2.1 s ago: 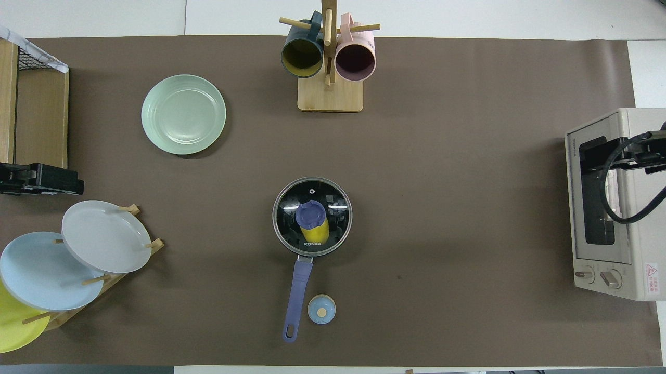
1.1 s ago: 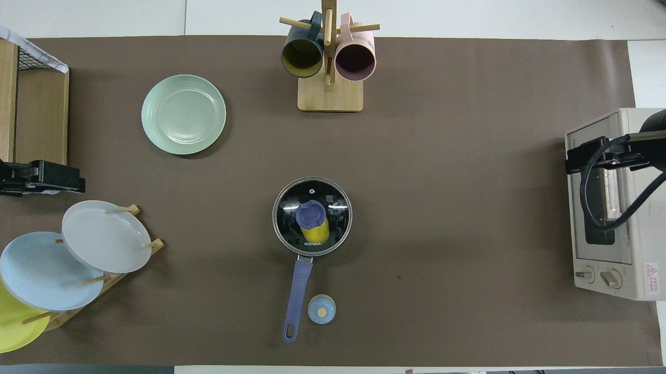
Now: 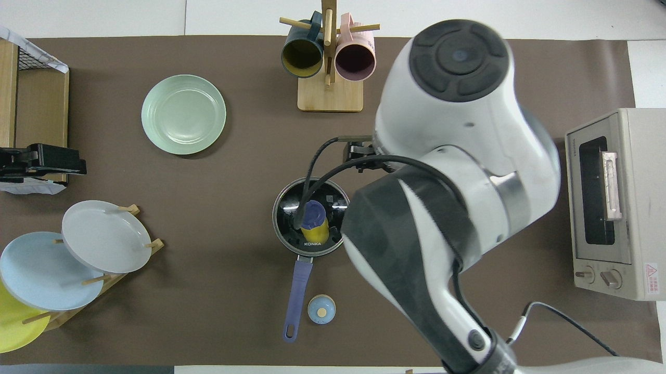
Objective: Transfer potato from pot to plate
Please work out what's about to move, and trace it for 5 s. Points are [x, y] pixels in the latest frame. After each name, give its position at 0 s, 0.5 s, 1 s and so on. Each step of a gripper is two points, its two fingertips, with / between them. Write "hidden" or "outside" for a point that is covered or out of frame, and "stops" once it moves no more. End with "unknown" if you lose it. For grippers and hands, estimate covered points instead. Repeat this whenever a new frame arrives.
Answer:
glass lid with blue knob: [312, 216] [312, 216] hidden hidden [312, 216] [316, 214] [345, 196] [422, 166] [484, 170] [488, 189] [487, 197]
robot's left gripper: [78, 165]/[18, 174] [79, 165]/[19, 174] [90, 173]/[31, 180] [112, 190]/[54, 194] [128, 199]/[71, 202] [133, 199]/[76, 202] [139, 200]/[82, 202] [233, 203]/[182, 214] [313, 204]/[275, 221] [322, 206]/[288, 226] [328, 211]/[296, 232]
robot's right gripper: [383, 175]/[332, 172] [332, 188]/[287, 185] [329, 205]/[285, 203] [334, 217]/[292, 217] [332, 215]/[294, 216] [327, 216]/[298, 216] [346, 199]/[315, 202] [448, 151]/[417, 158] [507, 161]/[479, 168] [506, 184]/[480, 190] [504, 192]/[479, 198]

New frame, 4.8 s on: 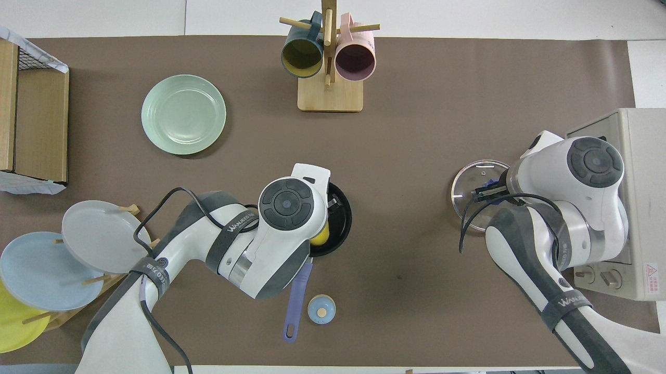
yellow potato: [314, 225] [314, 225] [314, 225] [316, 222] [314, 217] [176, 143] [174, 118] [178, 111] [183, 113] stops
robot's left gripper: [328, 209]/[295, 230] [328, 212]/[298, 234] [328, 213]/[301, 233] [325, 212]/[305, 228] [306, 190]/[279, 205] [190, 127]/[158, 138] [176, 102]/[149, 109] [190, 107]/[166, 111] [193, 113]/[169, 116] [191, 103]/[154, 108] [129, 99]/[81, 108]
robot's right gripper: [505, 190]/[479, 196] [505, 195]/[478, 201] [521, 182]/[482, 191] [553, 169]/[507, 178] [587, 167]/[533, 177] [624, 165]/[563, 173] [652, 170]/[588, 176] [654, 171]/[588, 176] [659, 170]/[593, 175] [652, 171]/[588, 175] [641, 176]/[580, 179]

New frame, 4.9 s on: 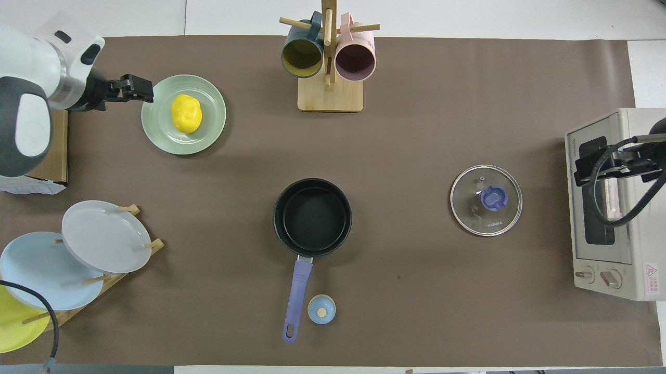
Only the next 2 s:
robot's left gripper: [145, 95]/[100, 103] [85, 151]/[28, 159] [94, 174]/[38, 176] [89, 175]/[31, 177] [86, 177]/[28, 178]

